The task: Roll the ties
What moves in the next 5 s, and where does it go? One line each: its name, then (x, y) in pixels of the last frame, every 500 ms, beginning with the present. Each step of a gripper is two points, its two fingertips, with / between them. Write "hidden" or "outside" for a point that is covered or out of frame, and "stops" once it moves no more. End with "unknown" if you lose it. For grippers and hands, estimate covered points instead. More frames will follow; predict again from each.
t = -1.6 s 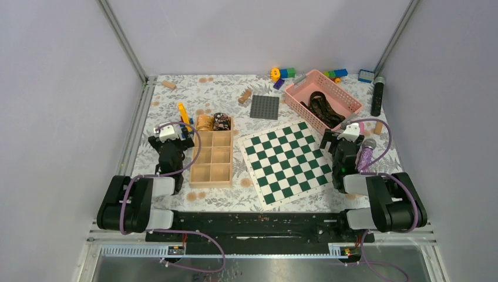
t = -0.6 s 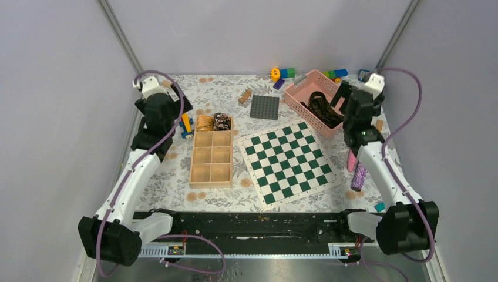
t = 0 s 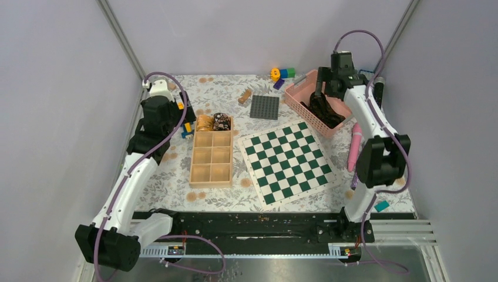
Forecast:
dark patterned tie: (324, 109) (324, 109) (324, 109) (324, 109) (324, 106) (325, 98) (329, 92) (334, 88) (335, 84) (333, 79) (331, 83)
robot's left gripper: (167, 112)/(191, 107) (166, 112)/(191, 107) (166, 112)/(191, 107) (166, 112)/(191, 107) (167, 112)/(191, 108) (169, 112)/(191, 109) (171, 112)/(192, 109) (174, 112)/(195, 109) (178, 110)/(200, 109) (182, 109)/(203, 109) (186, 108)/(207, 109)
robot's right gripper: (321, 92)/(342, 94) (316, 107)/(332, 107) (319, 108)/(331, 109) (319, 109)/(325, 109) (324, 106)/(324, 106) (339, 78)/(339, 78) (345, 80)/(345, 80) (349, 72)/(349, 72) (346, 63)/(346, 63) (346, 54)/(346, 54) (344, 53)/(344, 53)

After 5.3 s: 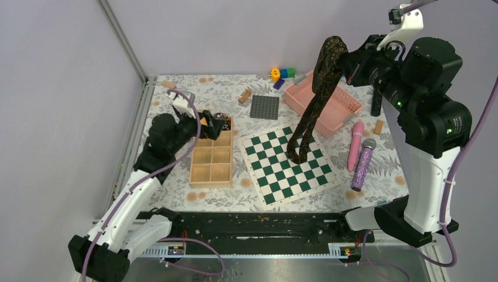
dark patterned tie: (319, 93) (316, 101) (315, 108) (315, 109) (313, 116) (308, 123) (297, 133) (283, 144) (272, 138) (275, 116) (270, 116)
robot's left gripper: (205, 114)/(225, 120) (255, 140)/(274, 155) (284, 126)/(306, 145) (300, 128)/(319, 148) (304, 130)/(318, 143) (307, 144)/(308, 144) (292, 122)/(293, 123) (284, 138)/(285, 138) (283, 116)/(283, 116) (290, 88)/(290, 87) (278, 86)/(278, 86)
robot's right gripper: (338, 57)/(338, 57) (330, 71)/(330, 71) (326, 82)/(326, 82) (327, 86)/(327, 86) (327, 89)/(327, 89) (329, 92)/(329, 92) (330, 98)/(341, 101) (313, 122)/(330, 122) (300, 130)/(313, 123) (286, 137)/(301, 123) (289, 137)/(303, 120)

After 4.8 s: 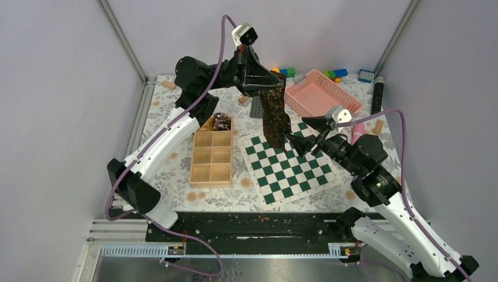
dark patterned tie: (274, 111) (262, 126) (264, 127) (266, 131) (268, 127) (271, 132) (277, 132) (283, 132) (307, 130) (300, 130) (301, 139)
robot's left gripper: (283, 82)/(282, 82) (275, 93)/(275, 93) (277, 101)/(276, 101) (279, 103)/(279, 102) (279, 103)/(279, 103) (282, 107)/(282, 107) (284, 112)/(284, 112) (286, 120)/(284, 118) (280, 119)/(276, 114) (255, 117)/(274, 125) (260, 110)/(284, 122)
robot's right gripper: (286, 133)/(301, 118) (292, 153)/(305, 131) (280, 156)/(292, 138) (267, 153)/(278, 134) (263, 151)/(275, 134) (263, 126)/(275, 113) (269, 115)/(277, 105) (280, 108)/(280, 108) (317, 89)/(317, 89) (311, 96)/(311, 96) (311, 106)/(311, 106)

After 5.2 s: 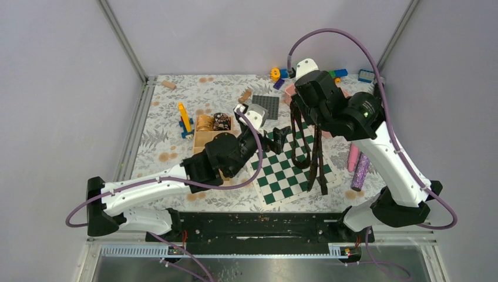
dark patterned tie: (307, 146) (296, 140) (304, 146) (307, 143) (313, 142) (310, 138) (307, 134) (311, 134) (316, 139) (305, 137) (308, 138)
robot's left gripper: (266, 113)/(290, 127) (279, 118)/(303, 134) (280, 112)/(300, 122) (267, 111)/(281, 116) (271, 111)/(285, 118) (280, 115)/(294, 124) (269, 127)/(290, 139) (254, 139)/(273, 151) (264, 147)/(284, 161) (266, 144)/(287, 157) (272, 146)/(293, 161)
robot's right gripper: (309, 107)/(309, 107) (308, 109)/(308, 109) (306, 112)/(306, 112) (313, 118)/(313, 118) (315, 123)/(315, 123) (316, 125)/(316, 125) (320, 118)/(320, 118) (322, 109)/(322, 109) (322, 108)/(322, 108) (316, 109)/(316, 109) (315, 109)/(315, 109)

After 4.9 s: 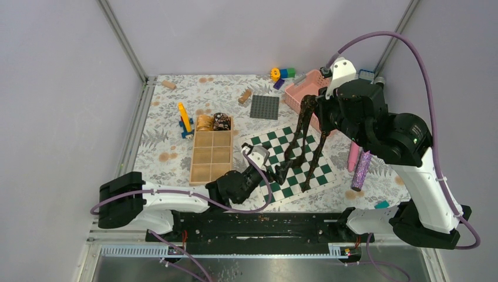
dark patterned tie: (307, 138) (309, 138) (306, 138) (308, 139) (310, 140) (310, 137) (292, 129) (269, 112) (243, 92) (218, 72) (237, 90)
robot's left gripper: (271, 146)/(292, 160) (270, 146)/(292, 159) (275, 146)/(296, 159) (274, 144)/(295, 154) (277, 141)/(298, 150) (254, 136)/(270, 138) (217, 102)/(233, 98) (196, 58)/(213, 54) (218, 19)/(219, 19) outside (260, 7)/(260, 8)
robot's right gripper: (315, 109)/(315, 109) (314, 110)/(314, 110) (313, 110)/(313, 110) (312, 111)/(312, 111) (314, 110)/(314, 110) (328, 118)/(328, 118) (335, 136)/(335, 136) (312, 139)/(312, 139) (280, 139)/(282, 138) (282, 128)/(298, 111) (282, 128)/(290, 105)

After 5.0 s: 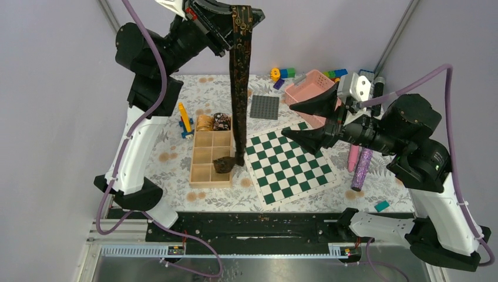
dark patterned tie: (239, 92) (250, 110) (253, 114) (255, 118) (256, 118) (256, 118) (257, 118) (258, 117) (261, 117) (264, 117) (267, 117)
robot's left gripper: (261, 10)/(261, 10) (280, 38)/(280, 38) (288, 50)/(288, 50) (289, 52)/(289, 53) (289, 53)/(289, 53) (289, 53)/(288, 54) (289, 53)/(289, 53) (294, 52)/(294, 52) (296, 55)/(296, 56) (294, 44)/(294, 45) (302, 48)/(301, 52)
robot's right gripper: (281, 129)/(289, 106) (281, 123)/(285, 95) (265, 111)/(268, 89) (261, 117)/(263, 97) (260, 126)/(262, 107) (260, 127)/(262, 109) (262, 128)/(263, 112) (259, 124)/(259, 119) (262, 106)/(262, 106) (278, 81)/(278, 81) (275, 82)/(275, 82)

